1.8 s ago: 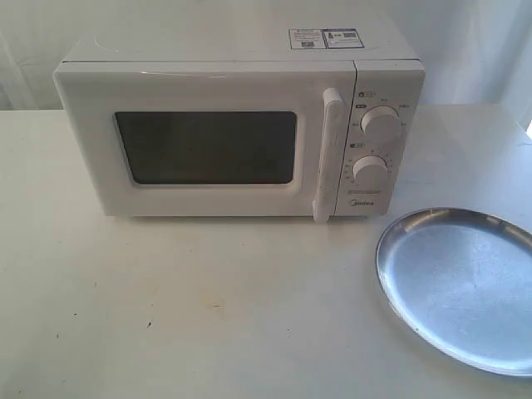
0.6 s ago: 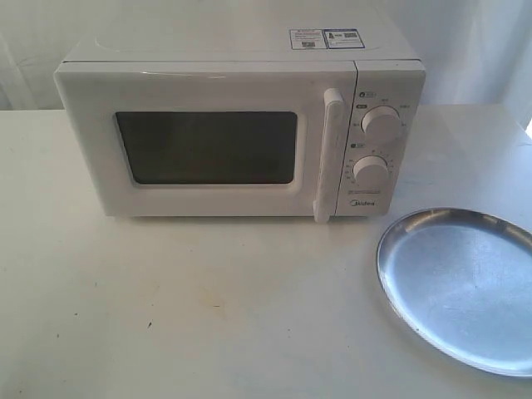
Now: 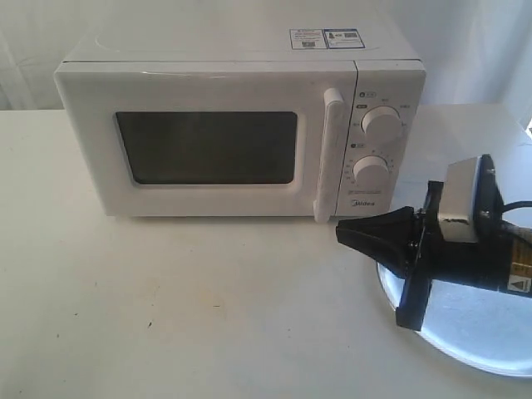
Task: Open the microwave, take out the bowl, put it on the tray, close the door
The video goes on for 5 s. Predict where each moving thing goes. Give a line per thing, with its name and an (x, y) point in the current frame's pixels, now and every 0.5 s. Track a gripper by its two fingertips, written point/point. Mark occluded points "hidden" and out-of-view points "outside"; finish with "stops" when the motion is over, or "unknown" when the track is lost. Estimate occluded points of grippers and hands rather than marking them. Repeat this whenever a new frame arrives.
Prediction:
white microwave door: (209, 140) (209, 140) (209, 140) (209, 140) (209, 140) (209, 147) (208, 154) (212, 160) (212, 162) (211, 161) (208, 166)
robot's right gripper: (339, 226)/(339, 226) (357, 161)/(357, 161) (354, 171)/(366, 160) (290, 187)/(313, 163) (296, 177)/(306, 167) (295, 183)/(304, 172) (272, 222)/(276, 213) (284, 250)/(294, 220) (335, 243)/(348, 228) (424, 143)/(424, 143) (374, 91)/(374, 91)

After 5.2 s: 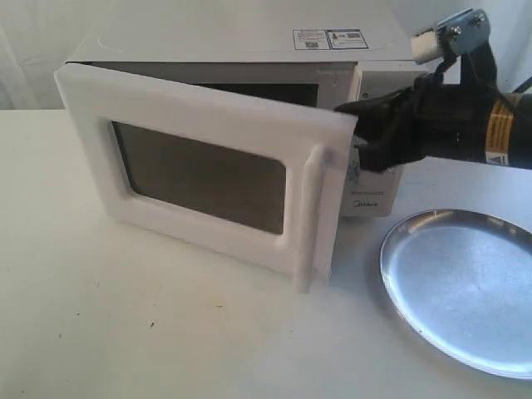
white microwave door: (206, 170) (123, 207) (56, 237) (56, 237) (56, 237) (56, 237) (56, 237) (56, 237) (63, 239) (72, 243) (104, 232)
cream bowl: hidden hidden (216, 142) (217, 139) (204, 136) (436, 266) (425, 226) hidden hidden hidden hidden
robot's right gripper: (325, 119)/(325, 119) (296, 129)/(306, 121) (188, 195)/(213, 150) (210, 167)/(223, 150) (177, 171)/(179, 168) (404, 297)/(405, 293) (393, 259)/(396, 253) (395, 251)/(405, 233) outside outside outside

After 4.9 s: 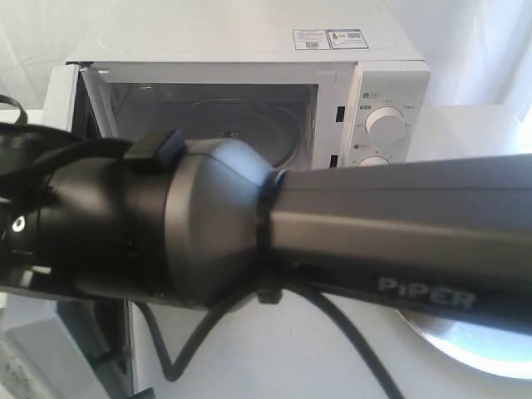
white microwave door: (79, 245) (202, 180) (210, 163) (212, 146) (213, 140) stops
robot's right gripper: outside (192, 5)/(192, 5) (281, 20)/(281, 20) (377, 12)/(377, 12) (386, 31)/(386, 31) outside outside outside (513, 282)/(513, 282) outside outside

